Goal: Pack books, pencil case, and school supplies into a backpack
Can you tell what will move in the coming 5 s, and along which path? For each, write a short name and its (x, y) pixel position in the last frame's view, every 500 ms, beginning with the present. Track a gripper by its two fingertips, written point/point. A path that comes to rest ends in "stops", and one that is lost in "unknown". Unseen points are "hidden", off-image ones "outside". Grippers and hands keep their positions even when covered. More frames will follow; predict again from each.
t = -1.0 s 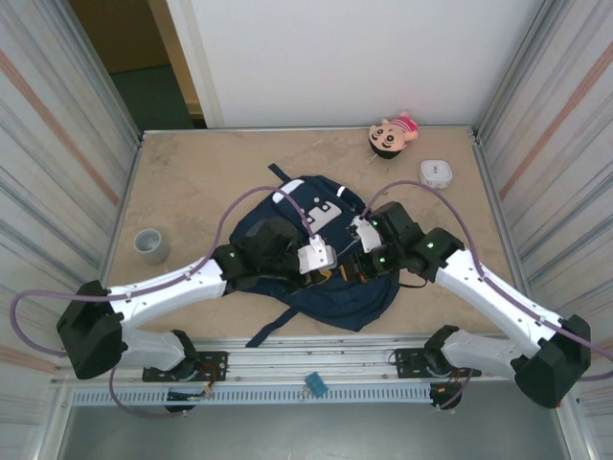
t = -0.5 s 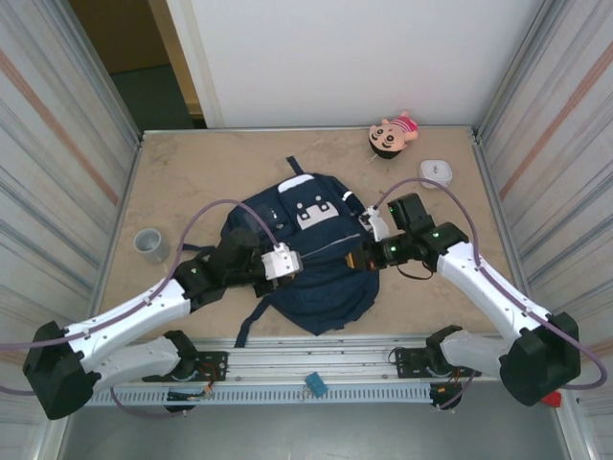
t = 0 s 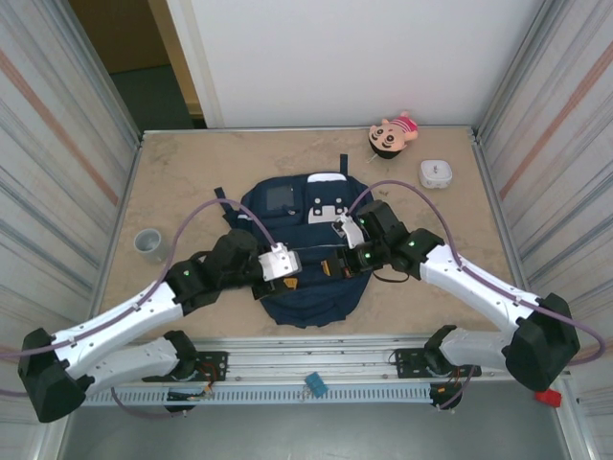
navy blue backpack: (303, 247) (300, 249) (297, 250) (296, 252) (297, 253) (295, 250) (296, 250) (301, 244) (307, 237) (311, 231) (311, 231)
robot's left gripper: (289, 254)/(296, 275) (312, 258)/(312, 260) (287, 253)/(291, 267) (328, 257)/(329, 265) (328, 258)/(328, 259) (325, 258)/(325, 263) (260, 213)/(288, 228) (242, 269)/(260, 269) (264, 254)/(281, 254) (218, 204)/(256, 204) (174, 238)/(213, 237)
robot's right gripper: (324, 266)/(325, 265) (327, 263)/(328, 263) (339, 258)/(340, 258) (335, 263)/(336, 263) (348, 249)/(349, 249) (342, 245)/(347, 247) (335, 210)/(366, 209) (339, 268)/(364, 272) (356, 245)/(378, 252) (389, 193)/(422, 200) (418, 219)/(452, 224)

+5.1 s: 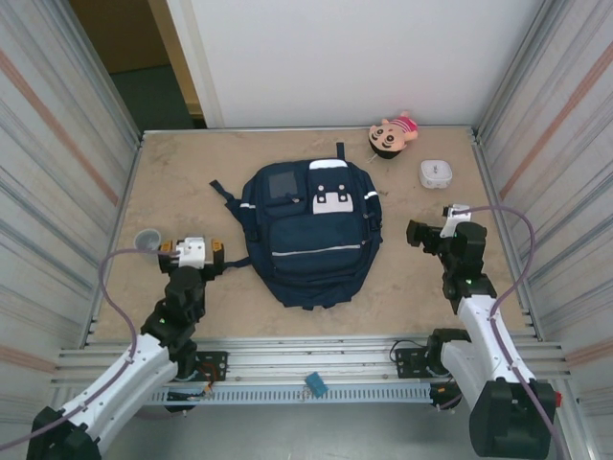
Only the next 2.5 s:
robot's left gripper: (171, 241)/(210, 239) (175, 239)/(213, 240) (195, 228)/(229, 234) (177, 207)/(210, 206) (179, 213)/(212, 212) (179, 213)/(212, 212)
robot's right gripper: (418, 219)/(452, 223) (412, 221)/(444, 224) (401, 220)/(432, 219) (405, 215)/(435, 215) stops

